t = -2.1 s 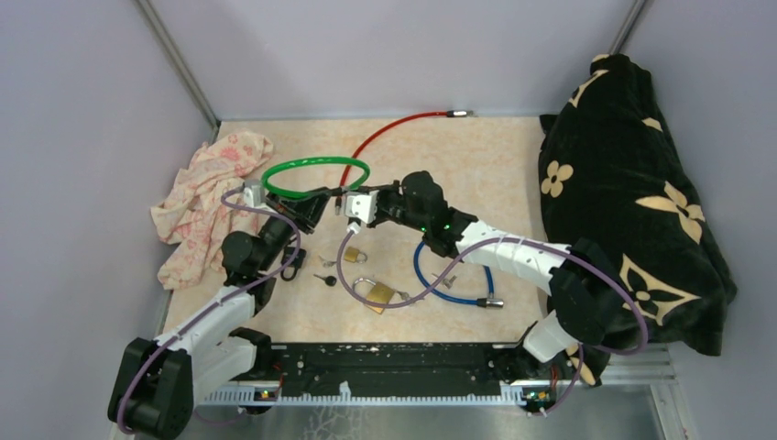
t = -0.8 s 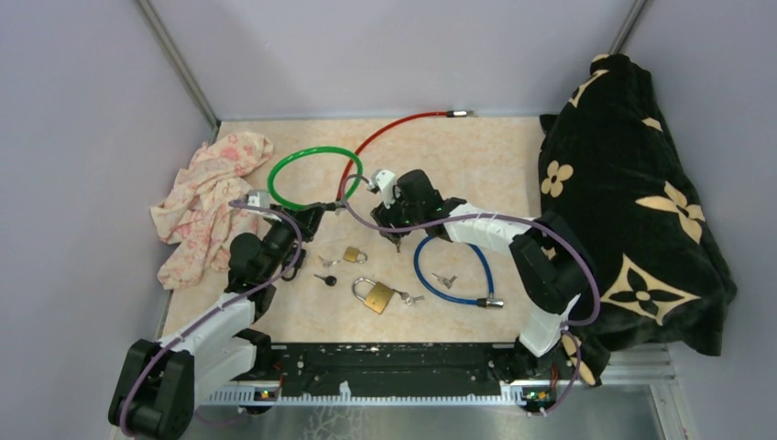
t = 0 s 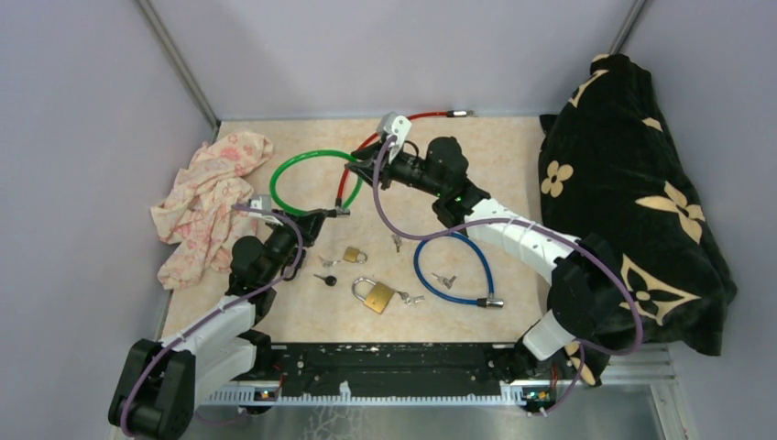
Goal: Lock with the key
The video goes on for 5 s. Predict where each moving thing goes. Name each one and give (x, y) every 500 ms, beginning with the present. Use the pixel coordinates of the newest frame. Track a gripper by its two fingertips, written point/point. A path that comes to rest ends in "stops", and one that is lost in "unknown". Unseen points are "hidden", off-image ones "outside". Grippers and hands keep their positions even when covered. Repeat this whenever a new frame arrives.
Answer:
green cable lock: (317, 184) (318, 179) (378, 205) (384, 216) (390, 227) stops
red cable lock: (390, 141) (390, 141) (390, 141) (390, 141) (390, 141) (390, 141) (388, 145) (380, 158) (375, 173) (380, 186) (384, 193)
robot's left gripper: (323, 209)/(325, 209) (320, 210)/(330, 210) (312, 210)/(332, 209) (312, 210)/(333, 210) (315, 208)/(338, 204) (335, 149)/(360, 153) (343, 179)/(350, 181) (338, 191)/(338, 191) (330, 202)/(330, 202) stops
robot's right gripper: (346, 163)/(350, 154) (350, 152)/(351, 150) (398, 181)/(399, 180) (412, 210)/(420, 208) (420, 197)/(450, 190) (432, 204)/(463, 195) (430, 205)/(460, 195) (427, 192)/(456, 176) (407, 186)/(426, 159) (391, 192)/(399, 162) (399, 174)/(400, 171)

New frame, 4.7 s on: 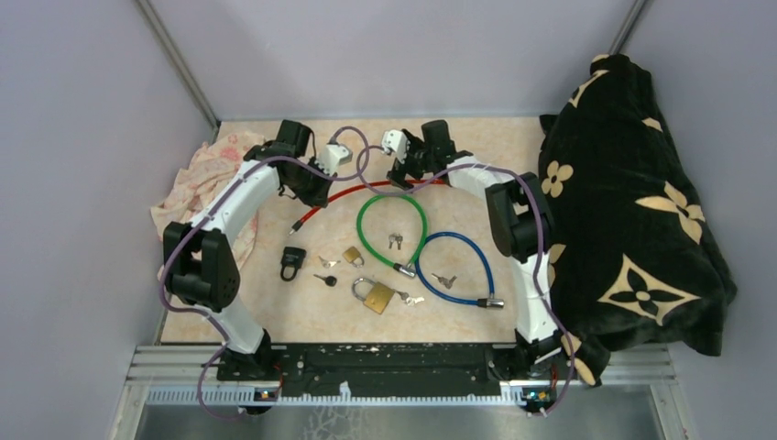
red cable lock: (382, 192) (386, 193) (378, 164) (373, 165) (368, 166) (362, 167) (357, 168) (352, 169) (347, 170) (342, 171) (340, 171)
robot's left gripper: (325, 204)/(325, 204) (324, 205)/(330, 211) (328, 166)/(344, 190) (351, 167)/(360, 186) (356, 182)/(357, 185) (344, 177)/(346, 179) (347, 183)/(349, 185) (343, 193)/(352, 205) (338, 221)/(350, 240) (343, 233)/(345, 236) (340, 183)/(341, 187)
robot's right gripper: (392, 184)/(400, 156) (401, 175)/(401, 174) (402, 146)/(403, 144) (377, 167)/(377, 165) (375, 191)/(382, 154) (407, 190)/(427, 160) (416, 173)/(418, 171) (397, 162)/(397, 160) (393, 154)/(393, 151) (390, 145)/(390, 142) (363, 180)/(361, 177)

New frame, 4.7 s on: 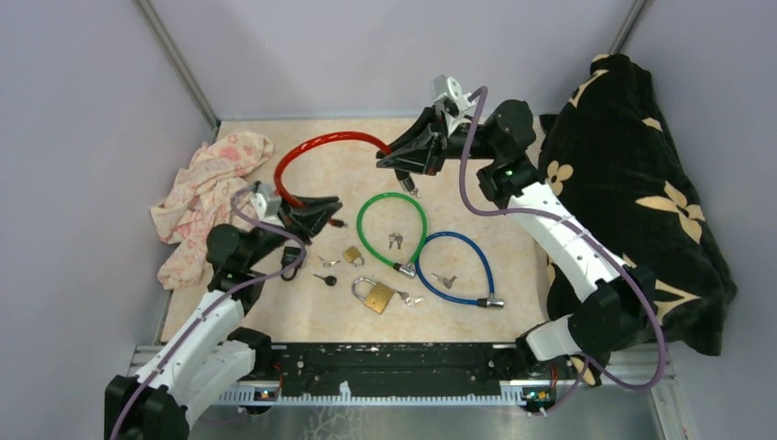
robot's left gripper: (338, 198)/(340, 201) (342, 194)/(343, 198) (336, 188)/(338, 191) (317, 178)/(348, 203) (311, 168)/(343, 195) (324, 182)/(349, 215) (342, 197)/(343, 199) (331, 191)/(334, 194) (336, 199)/(339, 201) (337, 200)/(339, 202) (325, 184)/(346, 210)
robot's right gripper: (376, 159)/(375, 156) (356, 201)/(354, 199) (366, 127)/(367, 125) (399, 145)/(401, 144) (400, 147)/(403, 146) (390, 187)/(391, 184) (375, 198)/(375, 195) (394, 202)/(408, 158) (403, 191)/(413, 151) (390, 178)/(391, 169) (388, 182)/(391, 174)

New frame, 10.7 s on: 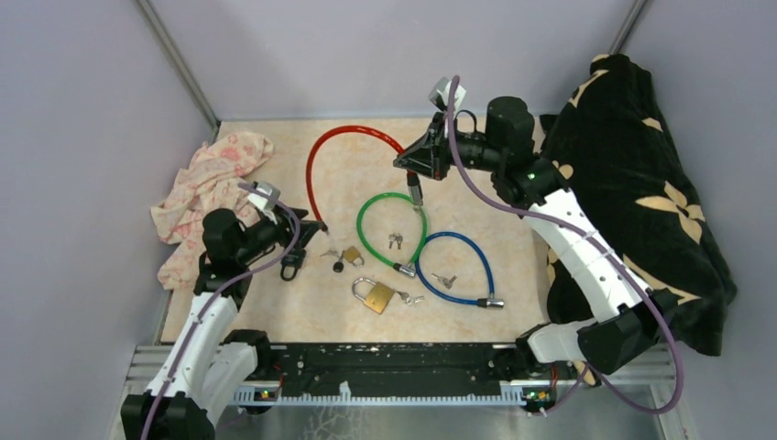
red cable lock: (359, 167) (363, 170) (367, 173) (358, 165) (346, 153) (329, 144) (310, 135) stops
robot's left gripper: (308, 211)/(321, 221) (308, 215)/(322, 230) (298, 206)/(316, 233) (308, 217)/(321, 235) (337, 228)/(338, 229) (341, 167)/(342, 170) (330, 162)/(330, 165) (325, 155)/(326, 157) (327, 155)/(329, 158) (321, 159)/(323, 162) (325, 161)/(326, 165)
robot's right gripper: (394, 159)/(395, 157) (397, 154)/(398, 151) (406, 158)/(406, 155) (410, 158)/(410, 155) (405, 151)/(406, 148) (364, 154)/(364, 151) (354, 149)/(354, 146) (357, 139)/(357, 136) (357, 133)/(358, 131) stops

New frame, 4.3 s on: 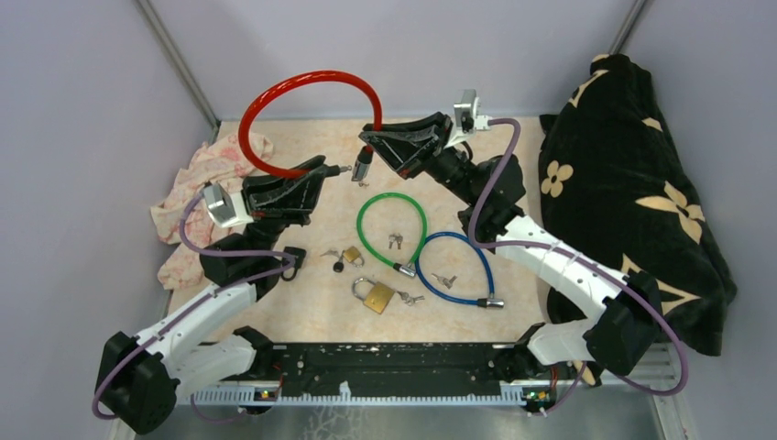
red cable lock: (311, 125) (308, 128) (306, 131) (304, 125) (303, 118) (301, 114) (299, 125) (328, 143) (349, 164) (354, 188) (356, 196)
robot's left gripper: (322, 159)/(324, 162) (324, 161)/(326, 164) (323, 160)/(324, 163) (321, 161)/(323, 164) (325, 153)/(325, 155) (330, 127)/(330, 128) (321, 142)/(322, 144) (344, 170)/(346, 171) (350, 194)/(351, 194) (351, 214)/(352, 213) (349, 220)/(350, 219)
robot's right gripper: (364, 127)/(365, 125) (363, 129)/(364, 126) (357, 133)/(358, 131) (354, 136)/(355, 133) (351, 135)/(352, 132) (349, 135)/(350, 132) (355, 134)/(356, 130) (376, 139)/(378, 137) (386, 183)/(388, 182) (385, 206)/(387, 205) (385, 216)/(390, 216)

